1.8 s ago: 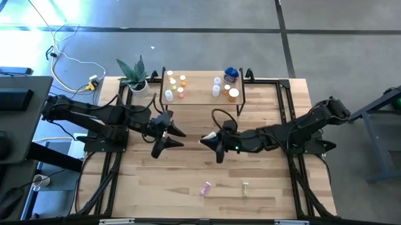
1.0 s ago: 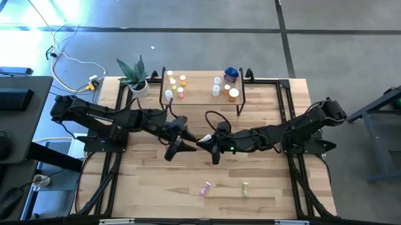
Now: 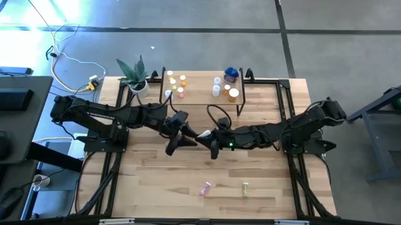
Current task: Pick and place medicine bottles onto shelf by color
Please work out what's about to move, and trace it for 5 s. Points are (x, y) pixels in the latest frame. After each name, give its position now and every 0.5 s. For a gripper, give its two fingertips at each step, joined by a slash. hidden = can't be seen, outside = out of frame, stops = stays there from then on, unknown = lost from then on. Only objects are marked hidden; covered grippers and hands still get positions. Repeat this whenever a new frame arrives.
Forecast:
small clear vial with white cap: (203, 135) (204, 136) (204, 137) (204, 138) (202, 133) (202, 129) (202, 126) (202, 123) (202, 120) (201, 118) (200, 117)
robot's left gripper: (199, 138)/(198, 145) (199, 140)/(198, 143) (199, 140)/(198, 143) (198, 133)/(197, 140) (197, 127)/(196, 133) (197, 124)/(197, 131) (197, 123)/(195, 129) (196, 126)/(196, 126) stops
robot's right gripper: (195, 138)/(196, 137) (195, 138)/(196, 137) (196, 138)/(197, 137) (198, 144)/(199, 143) (195, 136)/(196, 134) (195, 132)/(195, 130) (196, 131)/(197, 129) (196, 128)/(197, 126) (196, 125)/(196, 123) (195, 119)/(196, 118) (195, 116)/(196, 115)

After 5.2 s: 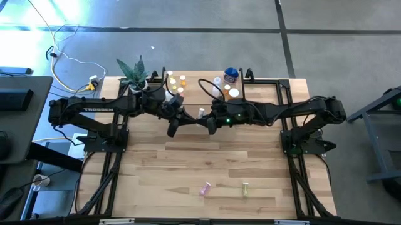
small clear vial with white cap: (200, 116) (204, 117) (204, 111) (203, 109) (202, 108) (202, 109) (196, 106) (180, 117) (162, 133) (192, 117) (193, 108)
robot's left gripper: (197, 123)/(197, 124) (197, 116)/(197, 120) (200, 110)/(198, 116) (201, 102)/(201, 109) (206, 103)/(205, 109) (206, 106)/(205, 108) (202, 104)/(202, 106) (180, 115)/(177, 117) (166, 134)/(161, 136) (197, 115)/(195, 119) (205, 95)/(205, 99)
robot's right gripper: (195, 119)/(196, 118) (200, 121)/(201, 119) (200, 115)/(201, 113) (198, 113)/(199, 110) (196, 113)/(197, 110) (197, 113)/(197, 111) (197, 115)/(198, 110) (203, 108)/(203, 99) (211, 100)/(208, 89) (204, 112)/(202, 103) (202, 98)/(204, 89)

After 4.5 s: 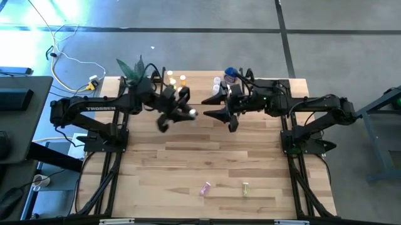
small clear vial with white cap: (192, 117) (193, 108) (194, 99) (195, 90) (195, 90) (195, 91) (195, 91) (197, 89) (201, 83) (208, 78) (206, 77)
robot's left gripper: (197, 115)/(195, 119) (205, 95)/(205, 99) (197, 83)/(199, 86) (197, 84)/(200, 87) (198, 86)/(200, 89) (198, 87)/(200, 90) (198, 88)/(201, 92) (196, 88)/(202, 96) (189, 86)/(195, 93) (187, 89)/(191, 96) (190, 95)/(192, 102)
robot's right gripper: (204, 112)/(202, 103) (202, 98)/(204, 89) (198, 87)/(202, 79) (193, 90)/(196, 82) (193, 90)/(195, 85) (193, 88)/(195, 86) (194, 88)/(195, 86) (196, 87)/(196, 85) (200, 82)/(200, 80) (207, 73)/(207, 71) (205, 77)/(205, 75)

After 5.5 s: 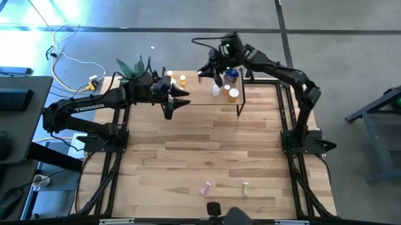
small clear vial with white cap: (200, 77) (196, 77) (192, 76) (194, 69) (200, 59) (214, 63) (205, 76) (198, 86) (195, 90) (197, 91) (198, 92)
robot's right gripper: (198, 75)/(198, 73) (194, 82)/(194, 81) (190, 86)/(190, 84) (192, 64)/(192, 62) (200, 57)/(200, 55) (214, 61)/(213, 59) (204, 76)/(203, 74) (197, 86)/(197, 83) (193, 89)/(193, 87) (195, 90)/(195, 88) (196, 91)/(196, 89)

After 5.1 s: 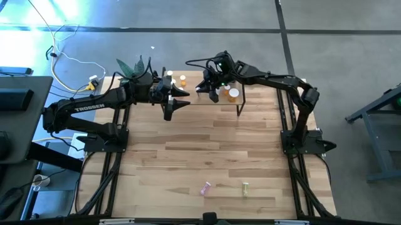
robot's left gripper: (190, 95)/(190, 103) (190, 95)/(190, 103) (190, 95)/(190, 103) (185, 91)/(186, 98) (173, 78)/(176, 85) (168, 72)/(171, 79) stops
robot's right gripper: (196, 91)/(196, 89) (197, 93)/(197, 89) (196, 90)/(196, 86) (197, 84)/(198, 80) (199, 76)/(202, 71) (200, 68)/(205, 65) (196, 81)/(199, 76) (194, 83)/(201, 78) (196, 89)/(202, 85) stops

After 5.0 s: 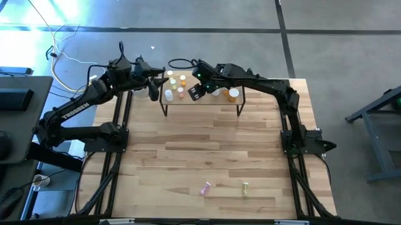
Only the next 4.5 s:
robot's right gripper: (197, 91)/(202, 88) (198, 90)/(200, 89) (198, 91)/(200, 89) (198, 91)/(199, 89) (199, 94)/(199, 91) (199, 95)/(199, 90) (198, 92)/(198, 88) (199, 87)/(201, 83) (208, 94)/(211, 89) (217, 112)/(218, 107)

